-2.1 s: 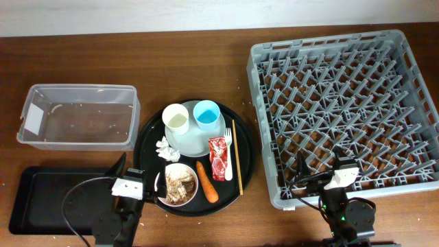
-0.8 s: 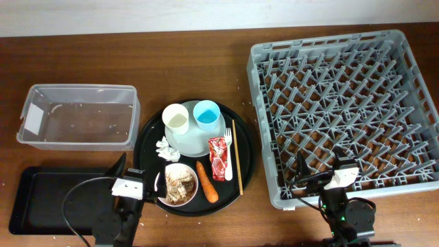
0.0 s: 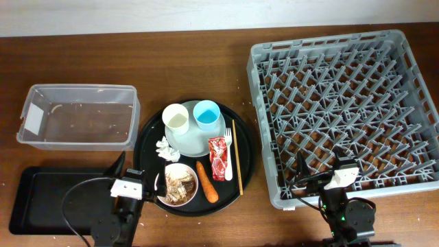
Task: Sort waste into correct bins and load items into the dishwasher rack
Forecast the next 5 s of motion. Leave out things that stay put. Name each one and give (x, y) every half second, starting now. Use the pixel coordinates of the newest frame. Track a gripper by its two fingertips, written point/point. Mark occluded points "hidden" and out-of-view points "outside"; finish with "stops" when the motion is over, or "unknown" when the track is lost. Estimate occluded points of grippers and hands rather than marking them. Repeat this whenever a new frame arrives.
robot's left gripper: (126, 152)/(163, 160) (109, 149)/(155, 166) (130, 132)/(168, 135) (137, 142)/(145, 140) (155, 147)/(171, 143) (158, 153)/(176, 148) (160, 155)/(177, 151) (155, 150)/(177, 142) (160, 156)/(178, 150) (165, 152)/(174, 149) (162, 133)/(162, 133)

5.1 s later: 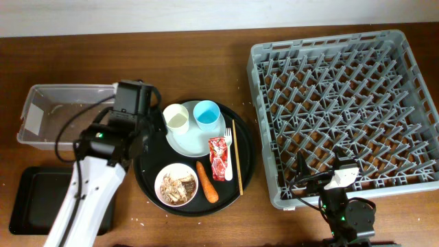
crumpled white napkin: hidden hidden (71, 126) (67, 127) (74, 127) (88, 134) stops
robot's left gripper: (152, 121)/(152, 121) (86, 104)/(86, 104) (66, 117)/(66, 117) (57, 128)/(76, 106) (65, 117)/(87, 103) (78, 100)/(114, 91) (172, 135)/(207, 141) (200, 162)/(233, 167) (207, 168)/(225, 167) (208, 164)/(225, 163) (208, 162)/(224, 161)

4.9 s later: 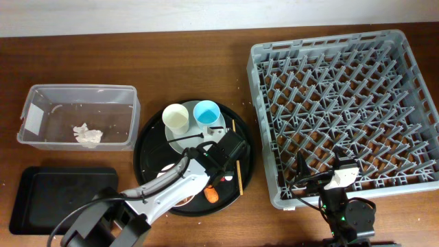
red wrapper: (218, 158) hidden hidden (89, 110) (105, 120) stops
robot's left gripper: (208, 162)/(224, 161) (213, 163)/(219, 163) (192, 134)/(192, 134) (96, 117)/(98, 113) (113, 137)/(126, 125) (169, 182)/(169, 182) (193, 182)/(201, 183) (194, 194)/(202, 195) (190, 188)/(198, 190) (194, 185)/(198, 186) (195, 188)/(195, 188)

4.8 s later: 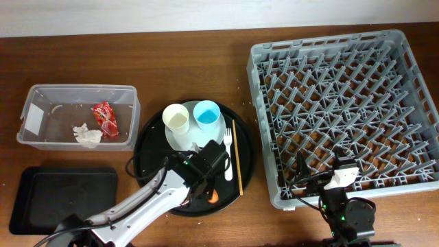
pink bowl: (176, 185) hidden hidden (164, 173) (164, 173) (162, 171) hidden (108, 159) (75, 178) (71, 177) (64, 174)
food scraps: hidden hidden hidden (164, 176) (164, 176) (162, 174) hidden (109, 163) (71, 185) (77, 200) (79, 205)
carrot: (207, 183) (193, 185) (190, 185) (187, 185) stops
white cup: (176, 119) (186, 115) stops
blue cup: (206, 115) (216, 119) stops
white plastic fork: (228, 154) (226, 163) stops
wooden chopstick: (237, 157) (235, 169) stops
robot's left gripper: (194, 187)/(198, 187) (178, 173)/(186, 173) (181, 166)/(190, 166) (182, 167)/(190, 168) (182, 169)/(188, 168) (183, 168)/(185, 168) (184, 160)/(184, 160) (128, 146)/(128, 146) (73, 161)/(73, 161) (66, 171)/(66, 171) (55, 174)/(55, 174)

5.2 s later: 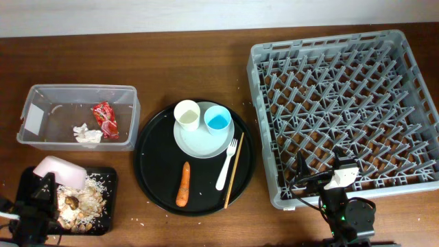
pink bowl: (60, 172) (82, 140) (117, 151) (151, 161) (158, 164) (159, 165) stops
carrot: (184, 185) (184, 185) (183, 185) (183, 185) (183, 185) (184, 185) (185, 185) (161, 186) (130, 188) (99, 190) (93, 188)
robot's left gripper: (52, 174)/(52, 174) (83, 132)/(83, 132) (169, 151)/(169, 151) (176, 167)/(176, 167) (166, 169)/(185, 170) (179, 192)/(189, 192) (180, 185)/(190, 186) (184, 187)/(190, 188) (141, 148)/(148, 145) (74, 196)/(76, 189) (87, 195)/(89, 184)

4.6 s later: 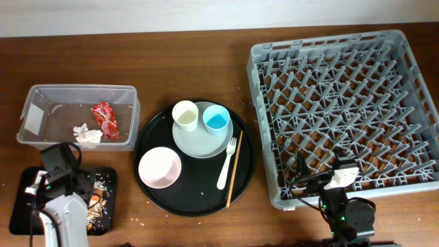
carrot: (93, 191) (93, 187) (93, 183) (93, 180) hidden hidden hidden hidden (93, 180) stops
white cup: (186, 115) (186, 115) (186, 115) (186, 115) (186, 115) (186, 115) (192, 116) (199, 117) (206, 119) (231, 122) (246, 124)
robot's left gripper: (78, 196)/(80, 189) (86, 198)/(90, 182) (138, 148)/(149, 143) (173, 115)/(188, 112) (166, 122)/(180, 116) (167, 125)/(181, 119) (176, 122)/(176, 122) (182, 115)/(182, 115) (193, 114)/(193, 114) (229, 111)/(229, 111) (235, 117)/(235, 117)
robot's right gripper: (300, 152)/(334, 147) (300, 152)/(334, 147) (300, 152)/(334, 147) (300, 152)/(334, 147) (300, 152)/(334, 147) (300, 152)/(334, 147) (300, 152)/(334, 147) (300, 152)/(334, 147) (284, 152)/(307, 131) (261, 139)/(255, 118) (249, 135)/(246, 121)

